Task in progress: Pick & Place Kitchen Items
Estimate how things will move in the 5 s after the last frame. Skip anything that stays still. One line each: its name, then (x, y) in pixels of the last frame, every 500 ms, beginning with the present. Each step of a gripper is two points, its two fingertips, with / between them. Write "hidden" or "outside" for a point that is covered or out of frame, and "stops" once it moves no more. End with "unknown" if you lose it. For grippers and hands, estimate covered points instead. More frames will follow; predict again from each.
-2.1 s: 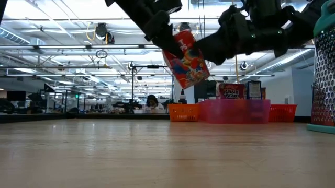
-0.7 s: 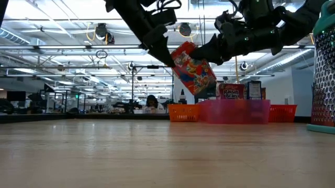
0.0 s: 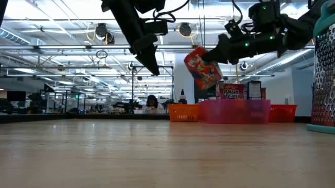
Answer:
red cereal box: (203, 68) (208, 73) (210, 79) (212, 83) (215, 87) (214, 91) (214, 96) (215, 103) (216, 108) stops
robot's left gripper: (156, 74)/(158, 75) (161, 71)/(163, 72) (162, 70)/(164, 71) (162, 70)/(164, 71) (161, 73)/(163, 73) (162, 72)/(164, 72) (162, 72)/(164, 72) (162, 72)/(164, 73) (150, 78)/(151, 79) (111, 65)/(110, 63) (41, 52)/(43, 50)
robot's right gripper: (201, 57)/(202, 58) (209, 59)/(210, 60) (207, 70)/(209, 70) (205, 78)/(207, 79) (214, 77)/(215, 77) (214, 76)/(215, 77) (213, 77)/(217, 78) (212, 73)/(217, 75) (211, 58)/(215, 61) (211, 56)/(213, 59) (211, 54)/(212, 57)

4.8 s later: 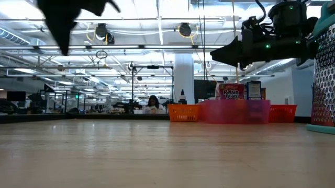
patterned tin with red lid: hidden hidden hidden hidden hidden hidden (0, 89) (47, 78) (105, 65) (156, 53) (176, 49)
robot's left gripper: (69, 57)/(69, 54) (13, 44)/(18, 42) outside outside outside outside outside (32, 64)/(31, 63) (122, 46)/(123, 43) (156, 51)/(155, 51) (182, 44)/(182, 45)
robot's right gripper: (211, 54)/(212, 58) (211, 54)/(212, 57) (211, 54)/(212, 58) (211, 54)/(212, 58) (211, 54)/(212, 57) (211, 55)/(212, 58) (211, 56)/(212, 59) (211, 54)/(211, 58) (208, 45)/(207, 52) (201, 37)/(198, 44) (201, 40)/(197, 48)

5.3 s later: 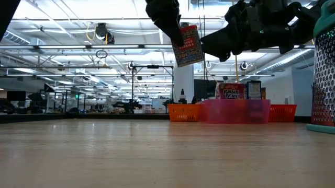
patterned tin with red lid: (187, 46) (193, 44) (195, 44) (198, 44) (218, 48) (236, 53) (249, 67) (257, 74) (263, 82) (263, 81) (262, 90)
robot's left gripper: (183, 44)/(182, 45) (187, 43)/(188, 43) (187, 43)/(188, 43) (169, 48)/(170, 48) (161, 48)/(162, 48) (146, 62)/(146, 63) (131, 78)/(133, 78) (131, 83)/(133, 82) (132, 82)/(134, 81) (137, 78)/(139, 76) (137, 78)/(139, 76)
robot's right gripper: (202, 40)/(198, 47) (201, 42)/(197, 49) (200, 44)/(198, 49) (204, 43)/(202, 48) (221, 47)/(222, 50) (237, 52)/(241, 54) (248, 65)/(254, 65) (253, 69)/(260, 70) (261, 81)/(269, 81) (265, 85)/(273, 86) (266, 97)/(275, 98)

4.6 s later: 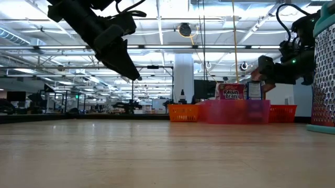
patterned tin with red lid: (262, 81) (262, 92) (263, 97) (261, 100) stops
robot's left gripper: (137, 78)/(139, 76) (137, 78)/(139, 76) (137, 78)/(139, 76) (137, 78)/(139, 76) (136, 78)/(139, 76) (125, 74)/(115, 68) (69, 37)/outside outside outside outside outside
robot's right gripper: (263, 85)/(271, 86) (263, 96)/(272, 97) (264, 101)/(274, 102) (260, 95)/(270, 96) (248, 80)/(257, 83) (238, 60)/(244, 65) (236, 47)/(240, 53) (236, 44)/(239, 51) stops

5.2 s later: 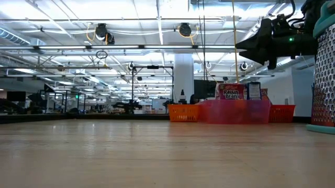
yellow squeeze bottle: hidden hidden (92, 38) (132, 50) (147, 56) (161, 67) (173, 84) (173, 93) (173, 98) (174, 101) (176, 106)
robot's left gripper: outside outside (109, 29)/(103, 22) (145, 45)/(144, 41) (156, 44)/(157, 41) (169, 60)/(171, 58) (179, 78)/(182, 77) (178, 88)/(181, 88) (179, 91)/(182, 90) (178, 89)/(182, 88) (178, 87)/(183, 87)
robot's right gripper: (235, 45)/(239, 52) (235, 47)/(239, 54) (235, 47)/(239, 54) (235, 48)/(239, 54) (235, 48)/(239, 54) (235, 48)/(239, 55) (235, 49)/(238, 56) (235, 49)/(238, 56) (235, 50)/(238, 56) (234, 52)/(238, 58) (234, 52)/(238, 58)

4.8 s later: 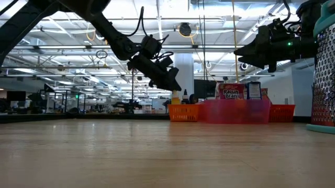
robot's left gripper: (178, 90)/(182, 89) (179, 81)/(182, 80) (170, 80)/(170, 78) (135, 69)/(130, 63) (71, 61)/(55, 48) outside outside outside outside outside outside

